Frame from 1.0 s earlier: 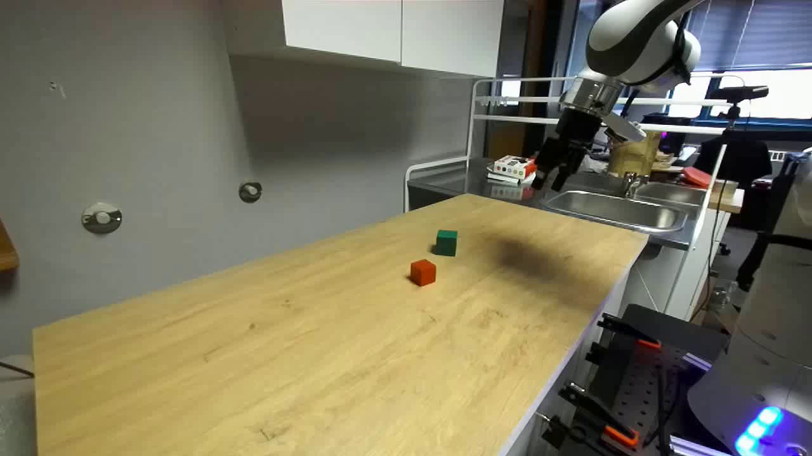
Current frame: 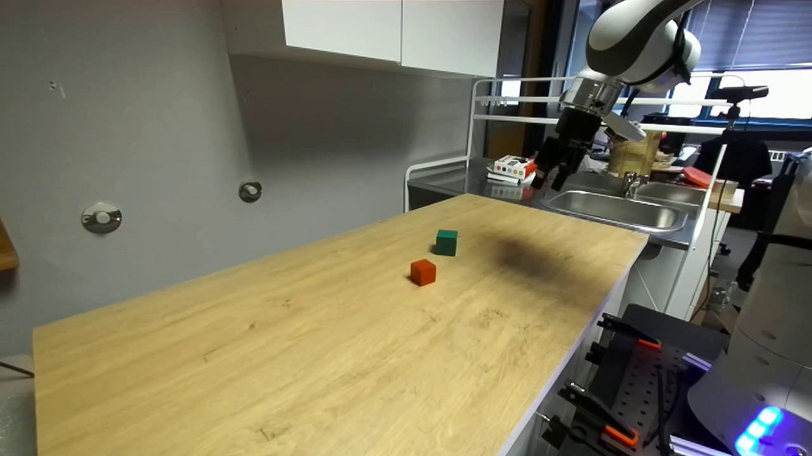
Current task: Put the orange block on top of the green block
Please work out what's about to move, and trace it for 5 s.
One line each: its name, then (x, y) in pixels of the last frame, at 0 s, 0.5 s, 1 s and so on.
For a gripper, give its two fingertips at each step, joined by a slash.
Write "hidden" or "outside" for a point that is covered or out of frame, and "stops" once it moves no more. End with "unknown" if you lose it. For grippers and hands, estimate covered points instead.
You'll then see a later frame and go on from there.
orange block: (422, 272) (422, 272) (422, 272) (422, 272) (422, 272) (423, 272) (425, 263) (427, 240) (430, 216) (434, 208) (440, 217)
black robot gripper: (535, 189)/(556, 190) (526, 193)/(546, 194) (495, 206)/(517, 205) (454, 224)/(478, 220) (422, 248)/(447, 241) (411, 270)/(434, 262) (414, 268)/(432, 260) (417, 244)/(435, 237) (420, 220)/(438, 215) (424, 212)/(441, 207) (430, 222)/(447, 216)

